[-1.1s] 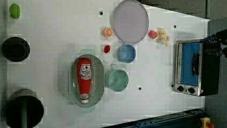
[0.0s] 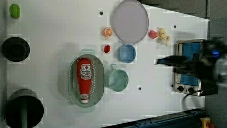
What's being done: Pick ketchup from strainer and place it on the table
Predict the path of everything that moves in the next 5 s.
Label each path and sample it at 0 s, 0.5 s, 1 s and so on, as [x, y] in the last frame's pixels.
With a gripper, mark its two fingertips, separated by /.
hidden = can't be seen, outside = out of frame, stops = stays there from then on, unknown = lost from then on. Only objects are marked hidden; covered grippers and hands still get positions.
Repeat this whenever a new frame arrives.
red plush ketchup bottle: [84, 79] [84, 79] [84, 79] [84, 79] [84, 79] [84, 80] [97, 81] [114, 73] [152, 49] [181, 46] [171, 57]
black robot gripper: [155, 63]/[173, 70] [101, 90]/[119, 91] [86, 82]/[100, 83] [77, 79]/[92, 80] [75, 80]/[90, 80] [77, 80]/[89, 81] [87, 82]/[101, 83] [104, 72]/[119, 73] [142, 47]/[156, 48] [173, 44]/[185, 45] [164, 55]/[175, 58]

